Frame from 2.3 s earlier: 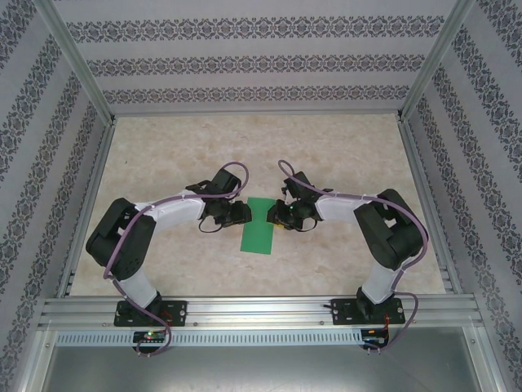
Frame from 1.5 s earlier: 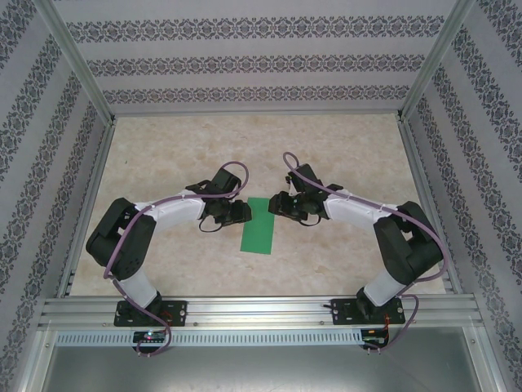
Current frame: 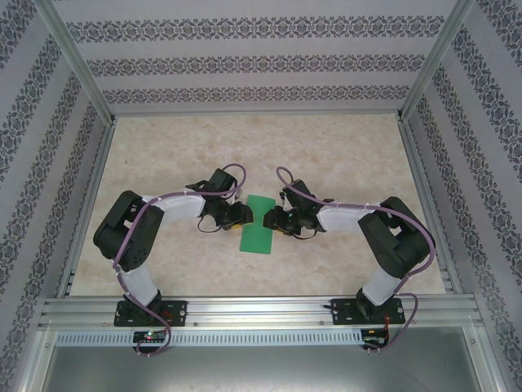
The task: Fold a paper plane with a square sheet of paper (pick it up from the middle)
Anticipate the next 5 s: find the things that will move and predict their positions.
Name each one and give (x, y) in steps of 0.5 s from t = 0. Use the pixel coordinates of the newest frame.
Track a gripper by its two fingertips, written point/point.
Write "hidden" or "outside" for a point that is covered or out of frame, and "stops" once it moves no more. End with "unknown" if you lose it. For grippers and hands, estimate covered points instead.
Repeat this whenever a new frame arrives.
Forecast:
robot's left gripper: (242, 226)/(251, 222) (245, 227)/(253, 224) (249, 223)/(257, 219) (253, 219)/(262, 214) (254, 217)/(260, 214) (254, 218)/(260, 215) (254, 218)/(260, 215) (253, 218)/(259, 215) (249, 216)/(257, 212) (237, 208)/(247, 204) (237, 214)/(246, 211)
robot's right gripper: (264, 226)/(272, 229) (264, 226)/(272, 229) (264, 225)/(272, 229) (264, 225)/(272, 229) (266, 223)/(275, 228) (253, 238)/(267, 232) (236, 253)/(250, 239) (247, 245)/(251, 242) (253, 239)/(253, 239) (255, 232)/(255, 232) (260, 233)/(260, 233)

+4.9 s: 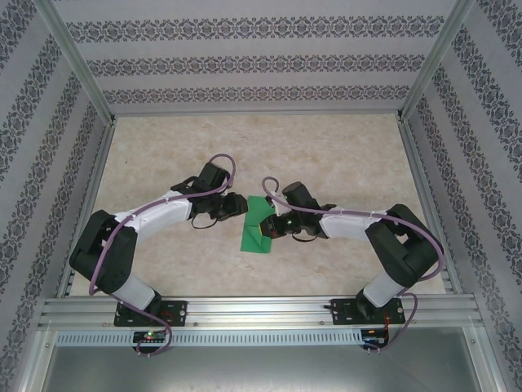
robot's left gripper: (237, 214)/(245, 210) (239, 217)/(248, 214) (242, 219)/(251, 217) (244, 222)/(253, 220) (246, 224)/(254, 222) (248, 225)/(256, 223) (250, 225)/(257, 224) (252, 226)/(258, 225) (256, 225)/(261, 223) (256, 226)/(261, 225) (255, 230)/(260, 229)
robot's right gripper: (259, 231)/(259, 231) (263, 233)/(263, 233) (264, 229)/(264, 229) (265, 228)/(265, 228) (267, 226)/(267, 226) stops

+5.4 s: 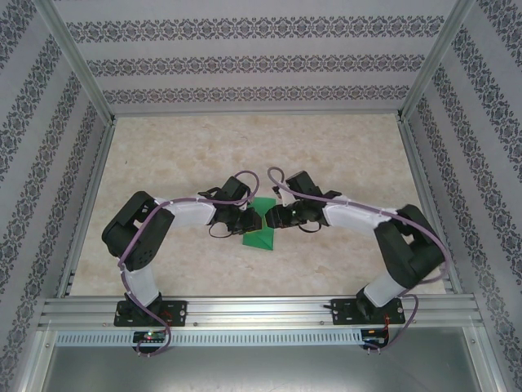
robot's right gripper: (267, 222)/(274, 221) (261, 236)/(261, 236) (263, 244)/(263, 244) (264, 246)/(265, 246) (266, 251)/(267, 251) (271, 252)/(271, 252) (266, 240)/(266, 240) (268, 247)/(268, 247) (277, 254)/(277, 254) (267, 239)/(267, 239) (265, 247)/(266, 247)

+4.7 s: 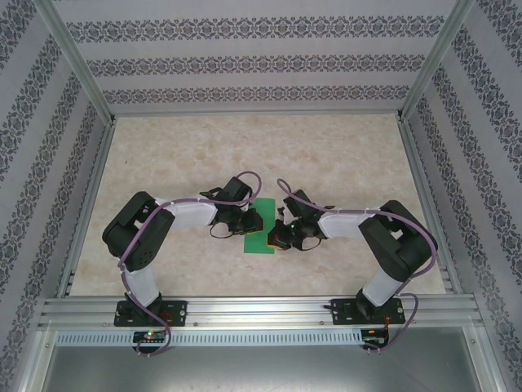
robot's left gripper: (256, 231)/(261, 229) (256, 225)/(260, 223) (265, 235)/(265, 235) (261, 237)/(262, 237) (256, 229)/(257, 229) (253, 227)/(253, 227) (245, 220)/(245, 220) (242, 209)/(243, 208) (252, 229)/(252, 229) stops
robot's right gripper: (267, 245)/(267, 245) (265, 246)/(265, 246) (265, 247)/(266, 247) (266, 247)/(266, 247) (266, 247)/(266, 247) (266, 246)/(266, 246) (266, 246)/(266, 246) (266, 246)/(266, 246) (266, 246)/(266, 246) (254, 230)/(254, 230) (253, 233)/(253, 233)

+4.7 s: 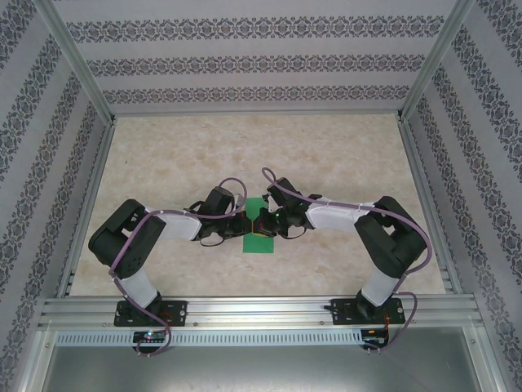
robot's right gripper: (253, 233)/(254, 233) (253, 233)/(253, 233) (259, 240)/(259, 240) (255, 237)/(255, 237) (267, 249)/(267, 249) (276, 243)/(280, 245) (267, 228)/(275, 232) (266, 230)/(274, 234) (265, 230)/(271, 233) (262, 229)/(268, 232) (262, 231)/(267, 235)

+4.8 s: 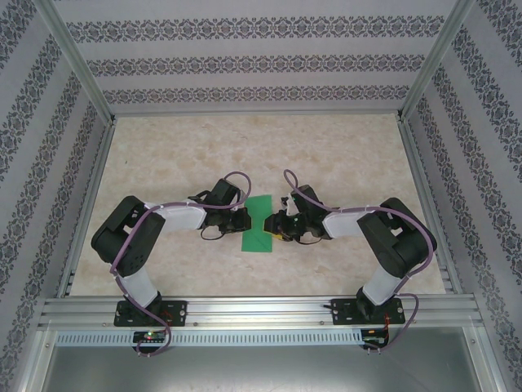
green folded paper: (258, 224) (257, 223) (257, 223) (288, 199) (320, 176) (286, 209) (272, 222) stops
robot's left gripper: (248, 227)/(250, 227) (248, 227)/(250, 226) (248, 221)/(251, 220) (236, 200)/(242, 199) (211, 198)/(221, 194) (188, 200)/(202, 193) (198, 200)/(211, 196) (252, 207)/(259, 206) (263, 213)/(268, 212) (264, 213)/(269, 212) (260, 219)/(265, 218)
robot's right gripper: (262, 230)/(268, 234) (261, 229)/(264, 232) (263, 230)/(264, 231) (275, 214)/(275, 215) (322, 205)/(323, 205) (275, 223)/(280, 221) (276, 213)/(289, 215) (290, 218)/(299, 224) (285, 222)/(293, 227) (279, 224)/(287, 229) (277, 223)/(283, 227)

